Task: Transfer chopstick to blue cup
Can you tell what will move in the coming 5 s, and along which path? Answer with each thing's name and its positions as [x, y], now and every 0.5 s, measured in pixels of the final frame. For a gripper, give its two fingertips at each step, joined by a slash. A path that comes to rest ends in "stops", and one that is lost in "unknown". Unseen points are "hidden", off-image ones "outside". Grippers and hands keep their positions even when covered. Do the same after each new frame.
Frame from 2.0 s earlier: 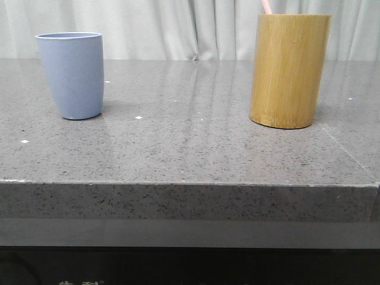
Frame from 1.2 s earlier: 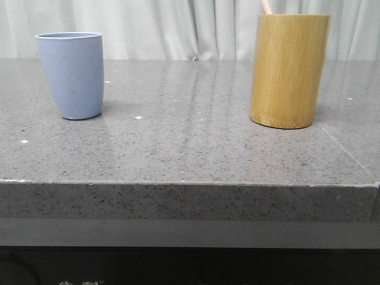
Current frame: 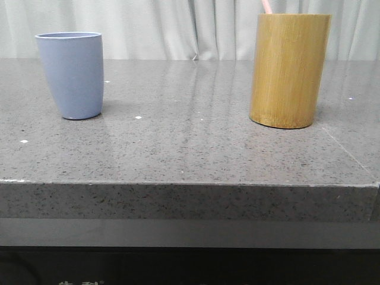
blue cup: [73, 75] [73, 75] [73, 75] [73, 75] [73, 75] [73, 75] [121, 40] [185, 69] [194, 73] [195, 80] [202, 81]
black gripper: outside outside outside outside [83, 56]/[131, 66] [96, 76]/[108, 80] [140, 42]/[151, 43] [206, 74]/[216, 76] [213, 77]/[223, 80] [218, 83]/[230, 86] [210, 33]/[243, 42]

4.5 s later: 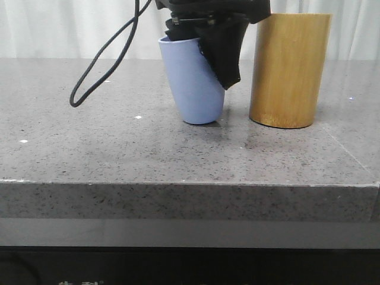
blue cup: [195, 80] [202, 81] stops
pink chopstick: hidden [268, 11] [268, 11] [268, 11] [268, 11] [268, 11] [268, 11] [271, 9] [274, 7] hidden [196, 20]
black gripper: [218, 84]/[230, 87] [210, 34]/[243, 42] outside outside outside outside outside outside outside outside outside

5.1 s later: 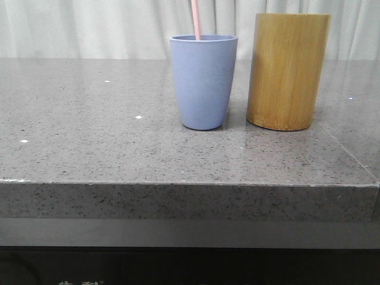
pink chopstick: [196, 20] [183, 23] stops

